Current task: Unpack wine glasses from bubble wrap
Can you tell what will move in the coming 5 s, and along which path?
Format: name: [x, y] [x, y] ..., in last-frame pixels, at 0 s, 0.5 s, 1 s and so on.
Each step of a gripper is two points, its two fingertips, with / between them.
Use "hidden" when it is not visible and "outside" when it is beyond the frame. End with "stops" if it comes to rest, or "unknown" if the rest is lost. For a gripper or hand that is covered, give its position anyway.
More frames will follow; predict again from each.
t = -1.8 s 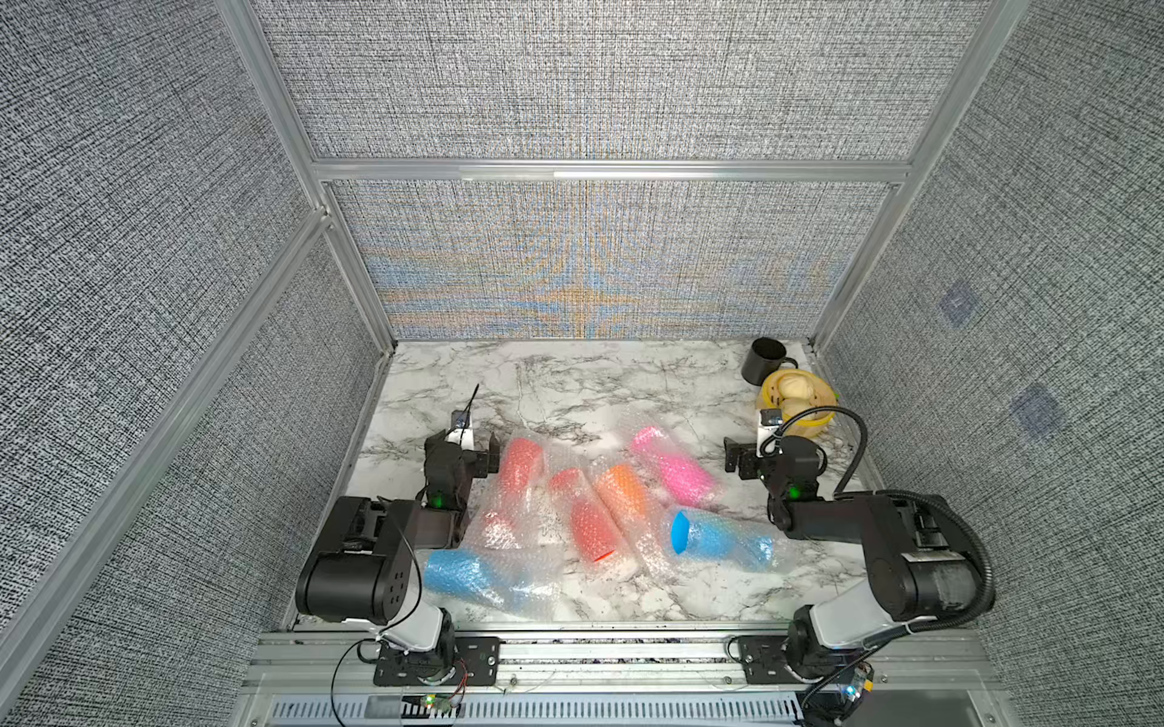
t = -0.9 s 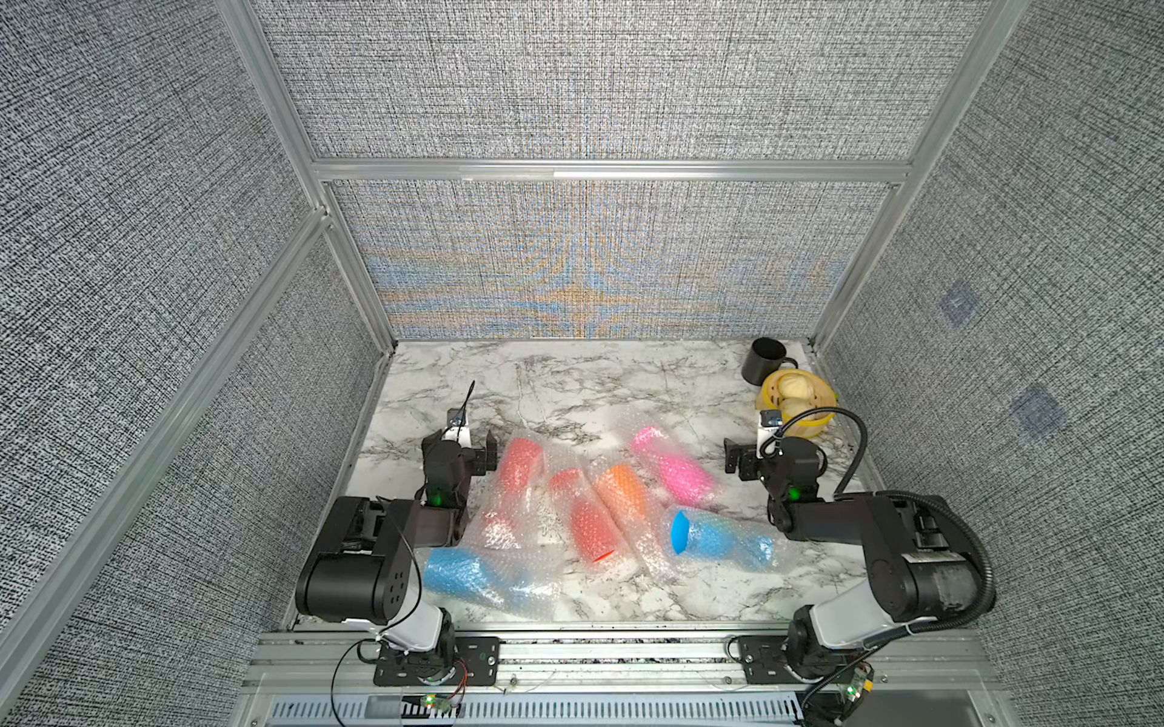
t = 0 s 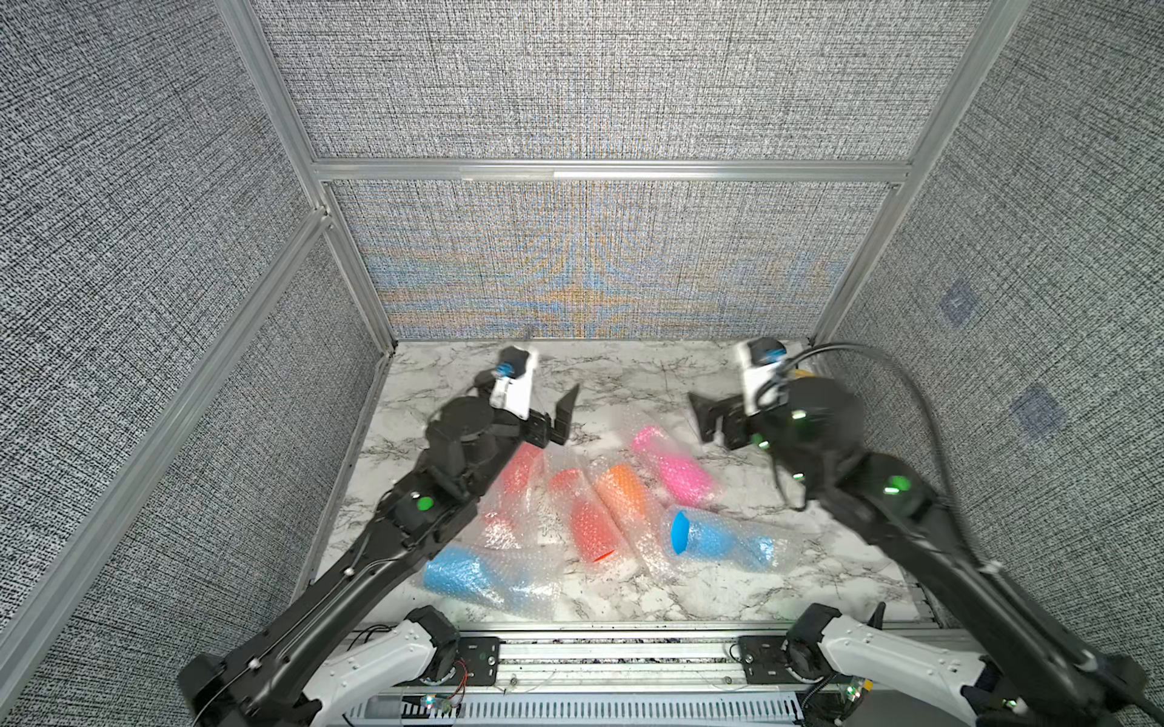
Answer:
blue wine glass: [722, 538] [722, 538] [722, 538] [722, 538] [722, 538] [708, 542] [700, 527] [680, 490] [669, 467] stops
clear bubble wrap sheet: [731, 540] [731, 540] [731, 540] [731, 540] [731, 540] [715, 542] [705, 527] [684, 490] [673, 467] stops
red glass in bubble wrap: [513, 489] [513, 489] [513, 489] [513, 489] [513, 489] [513, 489] [513, 489] [513, 489] [511, 486] [507, 477] [504, 463]
red glass in bubble wrap: [586, 516] [586, 516] [586, 516] [586, 516] [586, 516] [586, 516] [586, 516] [586, 514] [576, 494] [553, 457] [532, 422]
orange glass in bubble wrap: [631, 509] [631, 509] [631, 509] [631, 509] [631, 509] [626, 500] [623, 489] [607, 462] [595, 444] stops
pink glass in bubble wrap: [671, 463] [671, 463] [671, 463] [671, 463] [671, 463] [671, 463] [669, 460] [650, 432] [638, 413] stops
robot's left gripper: [522, 366]/[577, 386] [501, 442]/[553, 445] [528, 486]/[577, 496] [529, 494]/[577, 508] [545, 490]/[591, 505] [545, 487]/[591, 503] [563, 502]/[607, 524] [583, 521]/[622, 554] [606, 547]/[640, 583] [569, 515]/[606, 544] [565, 493]/[607, 518]
robot's right gripper: [697, 389]/[751, 374] [738, 450]/[791, 450] [732, 494]/[782, 524] [747, 527]/[777, 580] [729, 511]/[742, 563] [715, 525]/[726, 573] [715, 513]/[723, 546] [683, 464]/[693, 493] [674, 442]/[683, 469] [682, 435]/[692, 463] [673, 441]/[687, 466]

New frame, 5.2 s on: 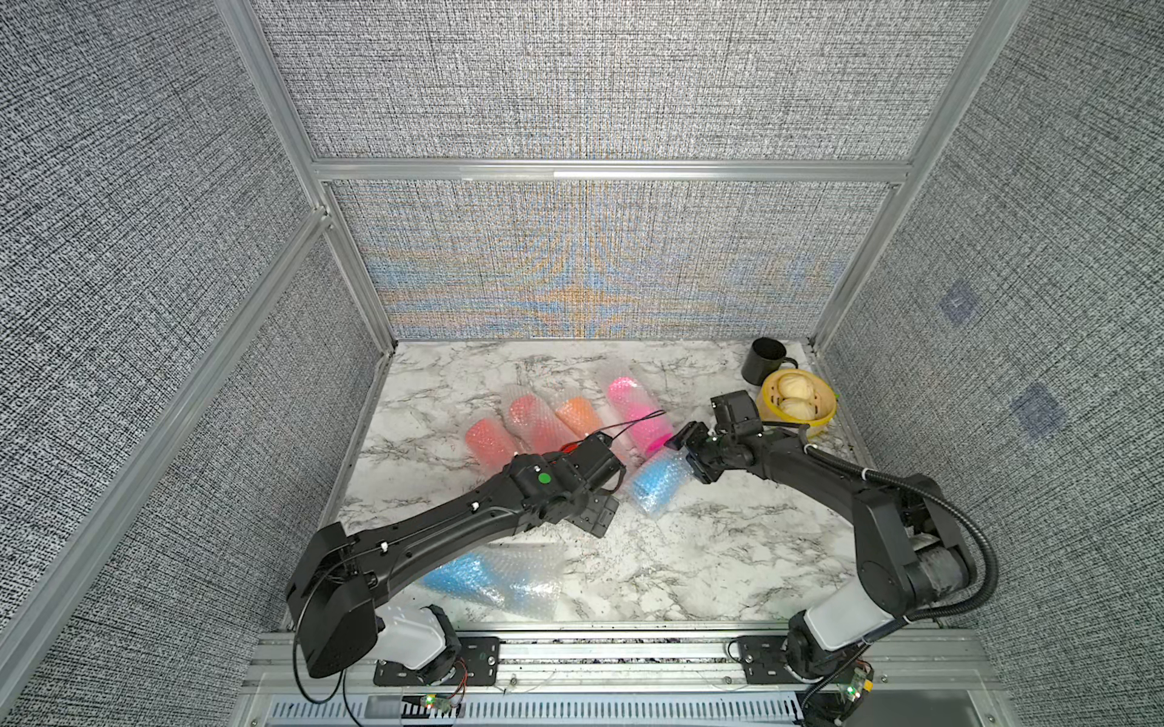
blue wine glass: [667, 474] [653, 513] [648, 536] [649, 536] [640, 536] [637, 536] stops
clear bubble wrap sheet: [671, 469] [655, 503] [649, 527] [651, 527] [644, 525] stops
robot's left gripper: [561, 487]/[604, 511] [563, 491]/[608, 510] [574, 500]/[619, 515] [592, 495]/[636, 512] [586, 501]/[631, 517] [602, 503]/[647, 521] [608, 506]/[641, 522] [609, 503]/[644, 521] [625, 501]/[655, 518] [643, 509]/[644, 510] [637, 507]/[638, 507]
robot's right gripper: [667, 444]/[683, 465] [639, 485]/[663, 495] [640, 494]/[675, 505] [672, 512]/[699, 529] [649, 494]/[654, 498] [642, 493]/[642, 493] [644, 497]/[645, 498] [648, 501]/[648, 501] [649, 500]/[649, 500] [645, 498]/[646, 502] [671, 490]/[686, 516]

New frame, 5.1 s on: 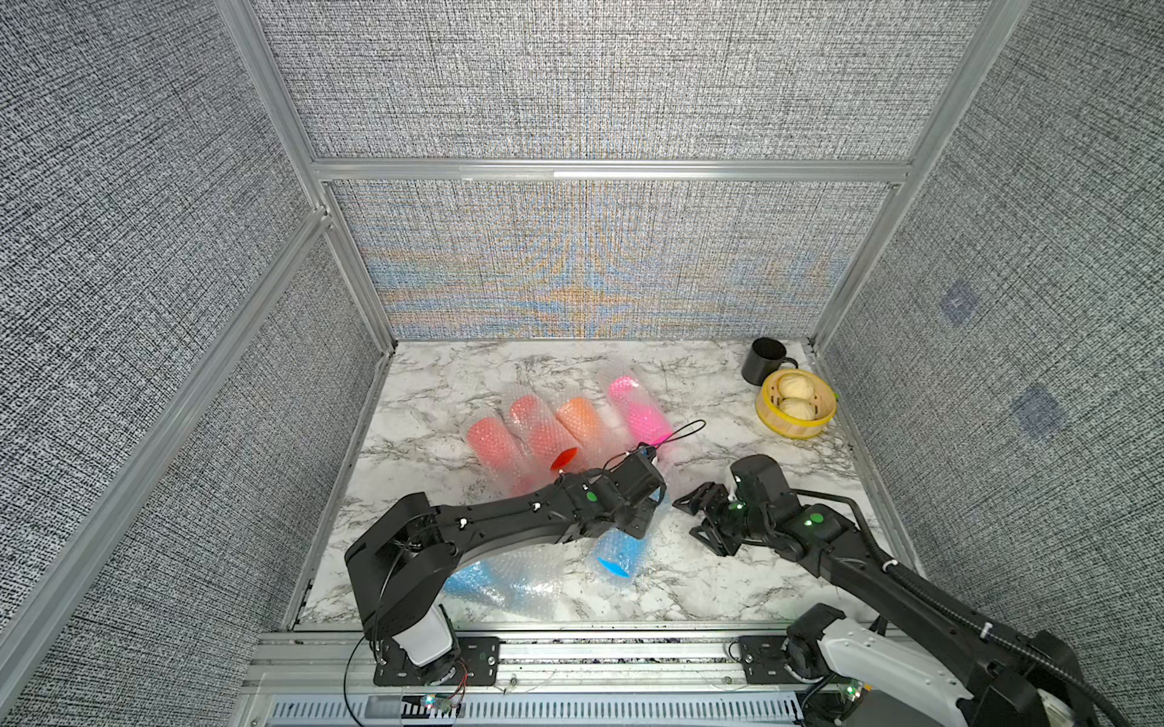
blue wine glass: [629, 533] [629, 533] [635, 525] [644, 525] [654, 527] [671, 534] [686, 538] [689, 540] [683, 542] stops
clear bubble wrap sheet: [635, 523] [635, 523] [638, 516] [646, 514] [655, 514] [666, 521] [678, 533] [668, 537] [666, 539] stops
robot's left gripper: [638, 506]/[639, 507] [639, 506]/[640, 507] [628, 498]/[629, 498] [620, 498]/[621, 499] [607, 500]/[607, 500] [611, 509]/[612, 509] [620, 521]/[620, 522] [589, 522]/[615, 531] [586, 499]/[613, 511] [576, 521]/[601, 531] [574, 521]/[598, 532]
robot's right gripper: [674, 505]/[689, 531] [649, 500]/[662, 520] [656, 503]/[656, 504] [673, 513]/[673, 513] [696, 522]/[696, 522] [701, 507]/[714, 514] [685, 499]/[719, 507] [675, 528]/[713, 529] [665, 524]/[700, 528] [673, 507]/[714, 507] [652, 542]/[690, 535]

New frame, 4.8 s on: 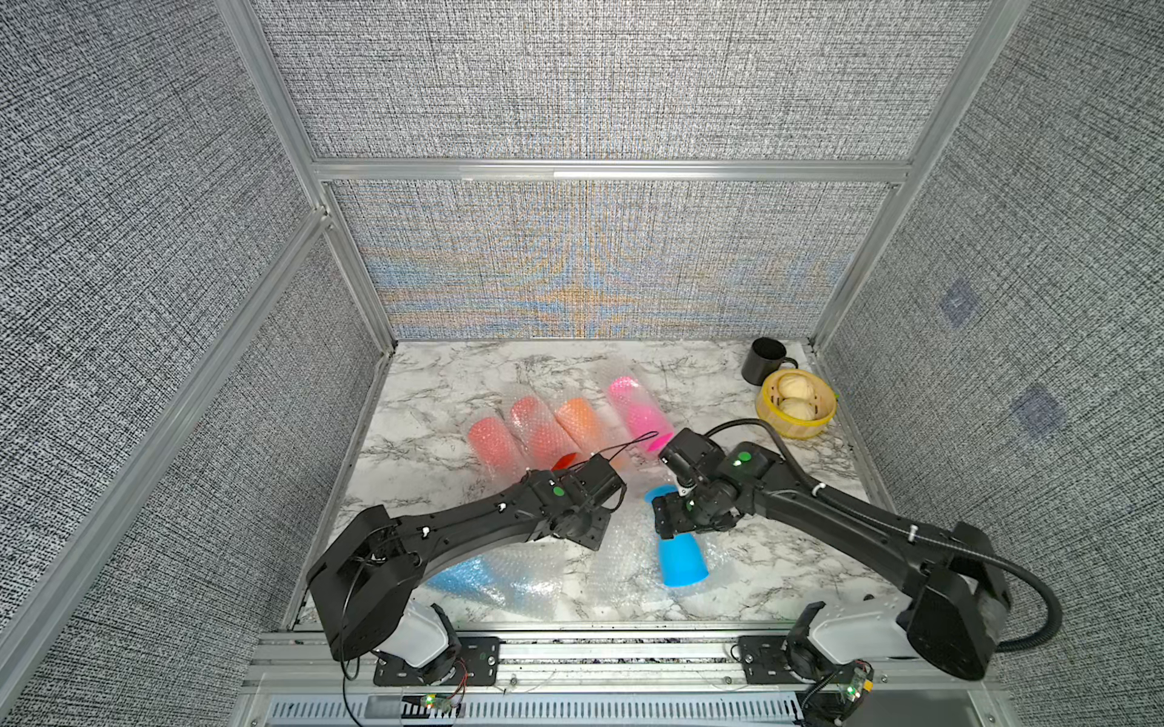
blue wine glass: [677, 542] [675, 542] [675, 542] [667, 525] [657, 521] [653, 523] [661, 512] [649, 468] [573, 391] [499, 350] [463, 336]
robot's left gripper: [575, 521]/[599, 532] [569, 515]/[597, 526] [543, 503]/[575, 512] [546, 481]/[578, 492] [584, 466]/[608, 491] [610, 452]/[624, 469] [619, 460]/[621, 462] [598, 448]/[599, 449] [534, 411]/[534, 411] [450, 378]/[450, 377] [447, 368]/[447, 368]
robot's right gripper: [658, 529]/[699, 522] [655, 557]/[691, 550] [658, 561]/[693, 554] [646, 541]/[679, 537] [628, 534]/[655, 531] [625, 539]/[647, 537] [632, 520]/[661, 519] [689, 472]/[722, 473] [689, 548]/[701, 548] [675, 552]/[685, 551] [670, 542]/[680, 542]

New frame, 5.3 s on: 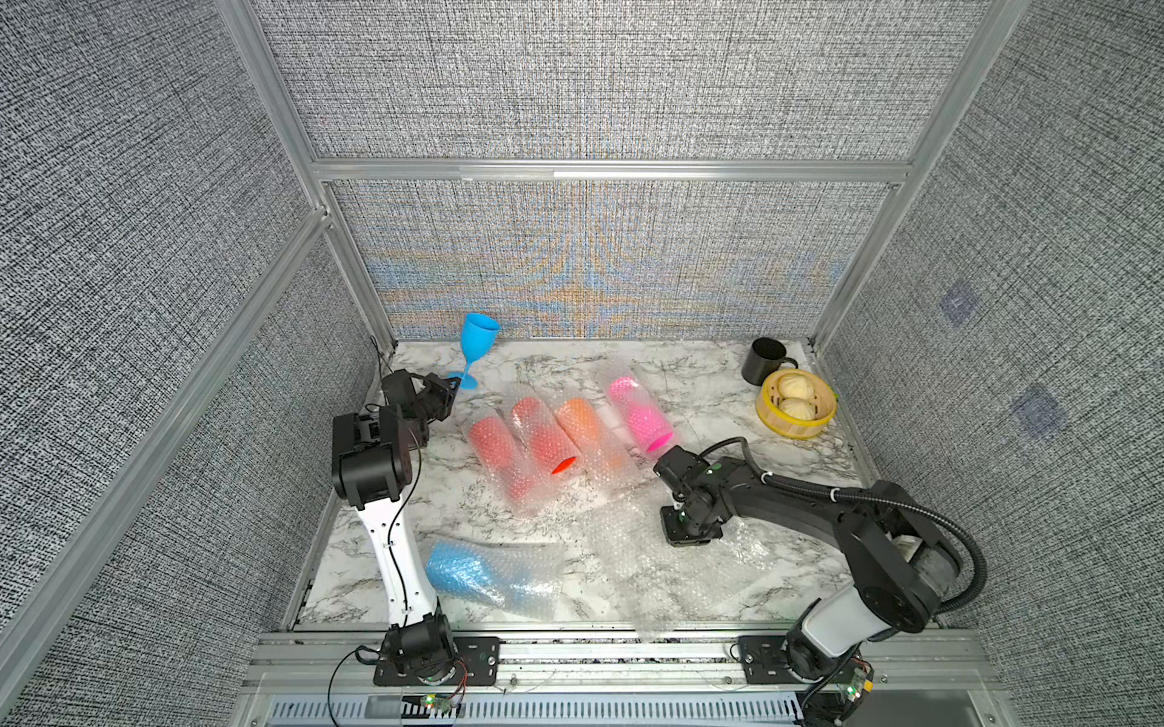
blue wine glass: [475, 349] [469, 356] [464, 362] [456, 365] [452, 370] stops
blue glass in bubble wrap: [487, 576] [487, 576] [487, 576] [487, 576] [487, 576] [487, 576] [487, 576] [487, 576] [487, 576] [488, 577] [513, 566]
robot's left gripper: [459, 380]/[459, 380] [461, 388]/[462, 387] [460, 398]/[461, 393] [453, 403]/[456, 393] [447, 413]/[452, 399] [421, 428]/[428, 412] [439, 454]/[451, 439] [449, 484]/[464, 469] [450, 481]/[465, 465] [450, 482]/[465, 466] [448, 469]/[463, 454]
robot's right gripper: [671, 543]/[681, 542] [671, 536]/[681, 535] [671, 535]/[682, 534] [672, 533]/[683, 532] [677, 535]/[689, 534] [680, 527]/[694, 525] [610, 513]/[638, 494] [553, 555]/[569, 525] [513, 552]/[524, 526] [511, 555]/[512, 554] [522, 552]/[522, 552]

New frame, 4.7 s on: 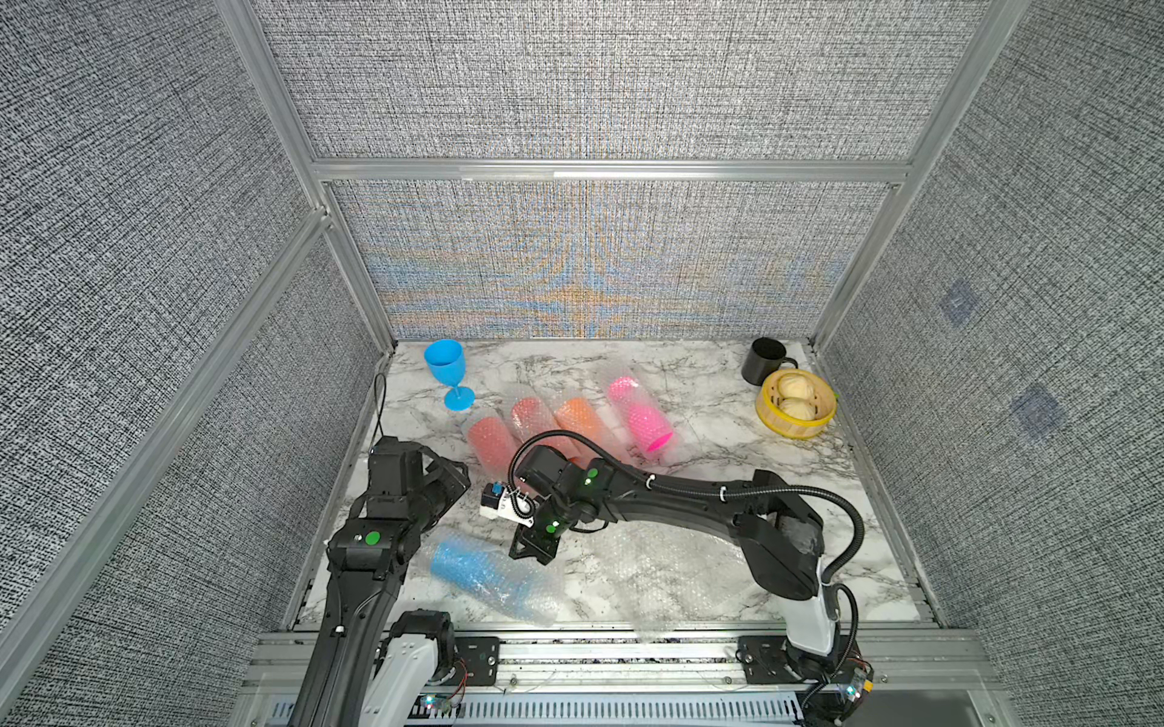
clear bubble wrap sheet: [669, 551] [669, 551] [669, 551] [669, 554] [667, 554] [662, 554] [656, 553] [651, 539] stops
blue glass in bubble wrap: [491, 578] [527, 557] [586, 542] [642, 543] [661, 538] [675, 536] [671, 527] [644, 505] stops
orange glass in bubble wrap: [593, 438] [593, 438] [593, 438] [593, 438] [593, 438] [593, 438] [593, 437] [587, 421] stops
robot's left gripper: [451, 482]/[465, 466] [446, 457]/[461, 441] [479, 449]/[494, 437] [585, 491]/[607, 490] [593, 471]/[617, 470] [620, 505]/[642, 508] [588, 487]/[610, 488] [576, 462]/[598, 462] [605, 510]/[629, 508] [621, 512]/[641, 510] [638, 516]/[640, 516]
robot's right gripper: [512, 556]/[512, 555] [536, 548]/[536, 547] [613, 534]/[613, 533] [666, 539]/[667, 538] [677, 537]/[678, 537] [689, 542]/[690, 542] [679, 534]/[679, 534] [644, 511]/[644, 511] stops

